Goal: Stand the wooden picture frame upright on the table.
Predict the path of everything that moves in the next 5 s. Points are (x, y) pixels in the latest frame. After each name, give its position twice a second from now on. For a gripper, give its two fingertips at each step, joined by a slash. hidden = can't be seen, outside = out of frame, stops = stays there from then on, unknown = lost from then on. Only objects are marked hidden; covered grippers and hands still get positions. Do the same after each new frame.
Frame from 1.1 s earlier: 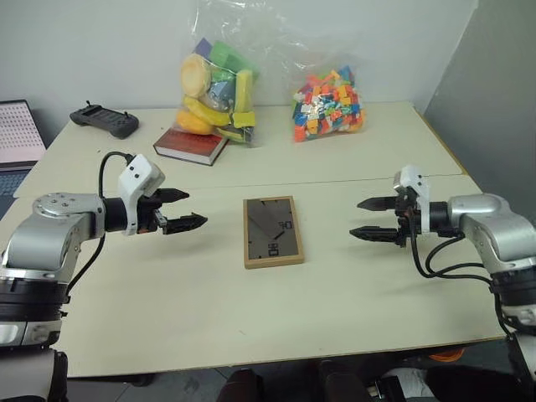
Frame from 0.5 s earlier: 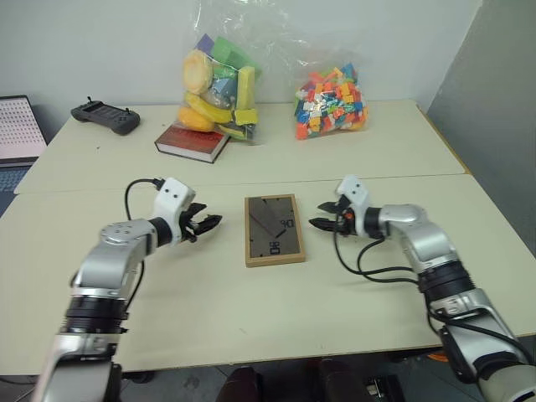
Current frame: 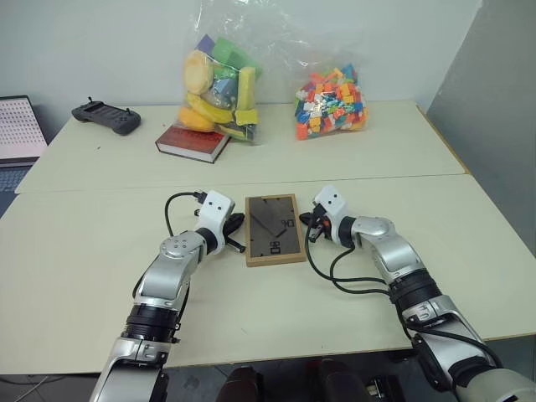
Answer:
wooden picture frame: (274, 230) (275, 255) (273, 262) (266, 265) (260, 270) (260, 271) (260, 236) (261, 208) (263, 210) (266, 219) (273, 218)
left gripper: (244, 215)/(245, 218) (245, 245)/(245, 247) (251, 265)/(252, 265) (255, 276)/(258, 273) (261, 288)/(265, 283) (260, 305)/(263, 301) (260, 274)/(263, 269) (260, 250)/(263, 245) (260, 252)/(264, 248) (260, 261)/(263, 257) (252, 249)/(255, 244)
right gripper: (299, 216)/(299, 219) (304, 243)/(304, 245) (300, 247)/(300, 250) (293, 250)/(293, 253) (289, 252)/(289, 254) (296, 246)/(296, 249) (271, 203)/(269, 219) (256, 174)/(252, 203) (278, 196)/(275, 237) (335, 150)/(325, 192) (316, 163)/(313, 196)

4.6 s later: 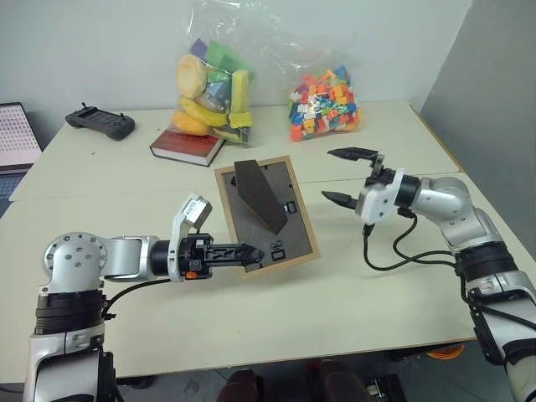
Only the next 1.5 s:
wooden picture frame: (267, 216) (274, 219) (281, 222) (278, 203)
left gripper: (260, 259)/(264, 254) (250, 246)/(253, 241) (239, 234)/(242, 229) (220, 228)/(223, 223)
right gripper: (327, 152)/(322, 192) (313, 166)/(310, 197) (298, 180)/(299, 202) (287, 183)/(290, 198)

